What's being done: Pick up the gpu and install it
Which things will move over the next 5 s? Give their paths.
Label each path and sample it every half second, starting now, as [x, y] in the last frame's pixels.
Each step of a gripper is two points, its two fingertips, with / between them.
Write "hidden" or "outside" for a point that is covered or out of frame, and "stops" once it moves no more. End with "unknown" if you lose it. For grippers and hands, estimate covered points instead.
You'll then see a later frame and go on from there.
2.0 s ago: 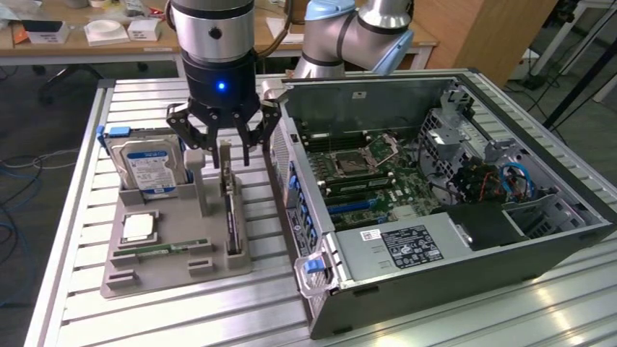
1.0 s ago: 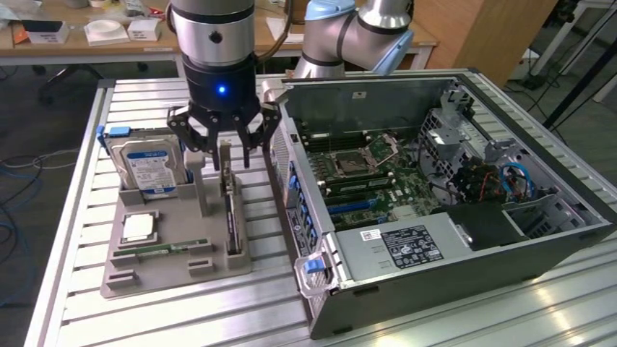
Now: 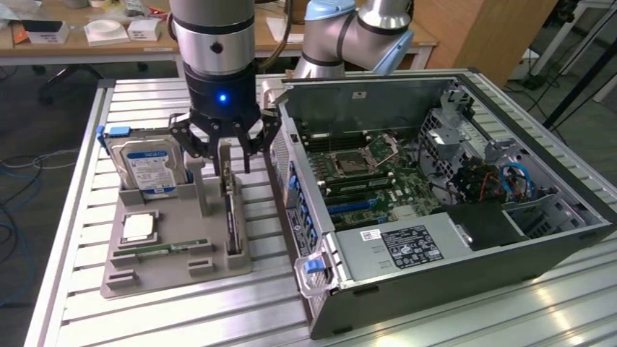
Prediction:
gripper: [246, 170]/[220, 173] [246, 173]/[220, 175] [246, 175]/[220, 178] [246, 175]/[220, 178] [246, 176]/[221, 179] [246, 178]/[221, 181] [246, 180]/[221, 182] [246, 182]/[221, 184] [247, 185]/[222, 188] [247, 188]/[222, 191] [246, 191]/[221, 194]

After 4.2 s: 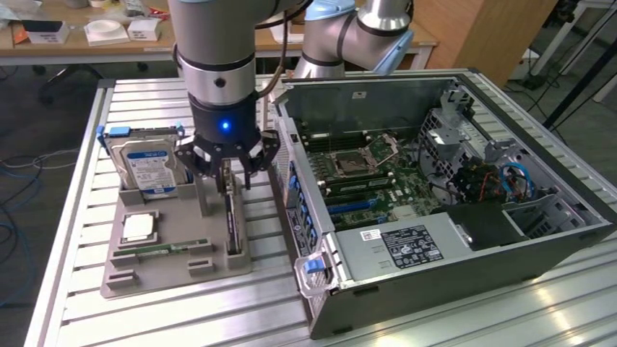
gripper: [247, 187]/[222, 189] [246, 190]/[222, 192] [245, 193]/[221, 195] [245, 197]/[221, 199] [245, 201]/[221, 204] [244, 205]/[220, 207] [243, 209]/[220, 212] stops

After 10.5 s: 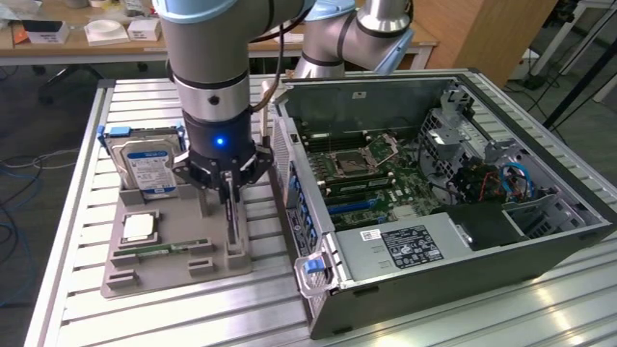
graphics card: [229, 194] [229, 191] [229, 188] [229, 185] [228, 182] [228, 180] [228, 177] [227, 175] [227, 173] [227, 170] [226, 167]
gripper: [236, 201]/[225, 202] [236, 197]/[225, 198] [235, 194]/[224, 195] [235, 190]/[224, 192] [235, 187]/[223, 188] [234, 184]/[223, 185] [234, 182]/[223, 183] [234, 179]/[222, 180] [234, 177]/[222, 178] [234, 173]/[222, 175] [233, 171]/[221, 172]

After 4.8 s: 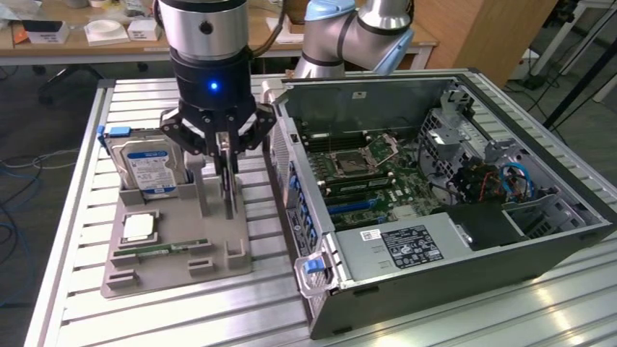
graphics card: [227, 168] [226, 165] [225, 162] [225, 158] [225, 158] [225, 157] [225, 156] [225, 154] [225, 151] [225, 146] [224, 141]
gripper: [233, 172]/[221, 173] [233, 169]/[221, 170] [233, 165]/[221, 167] [233, 161]/[220, 162] [233, 161]/[220, 162] [232, 161]/[220, 162] [232, 159]/[219, 160] [232, 158]/[220, 159] [232, 155]/[219, 156] [231, 150]/[218, 151] [231, 145]/[217, 145]

